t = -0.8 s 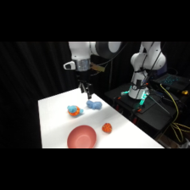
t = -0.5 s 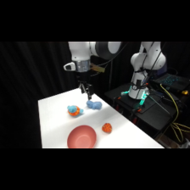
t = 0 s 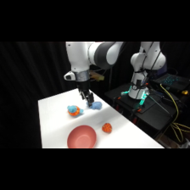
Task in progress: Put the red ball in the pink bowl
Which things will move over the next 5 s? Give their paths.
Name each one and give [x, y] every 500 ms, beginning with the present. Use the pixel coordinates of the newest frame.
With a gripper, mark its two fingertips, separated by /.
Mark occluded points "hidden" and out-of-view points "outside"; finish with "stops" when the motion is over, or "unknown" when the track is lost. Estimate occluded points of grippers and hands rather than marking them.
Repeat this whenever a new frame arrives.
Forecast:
red bumpy ball: [107, 128] [107, 128] [107, 128] [107, 128] [107, 128] [107, 128] [103, 128] [95, 129] [87, 130] [82, 132] [79, 133]
robot gripper: [90, 106]/[83, 99] [97, 115]/[89, 108] [104, 123]/[95, 116] [110, 128]/[101, 121] [110, 129]/[102, 122] [110, 129]/[104, 124] [106, 130]/[102, 126] [98, 130]/[94, 127] [90, 131]/[86, 128] [85, 134]/[80, 129] [81, 136]/[77, 131]

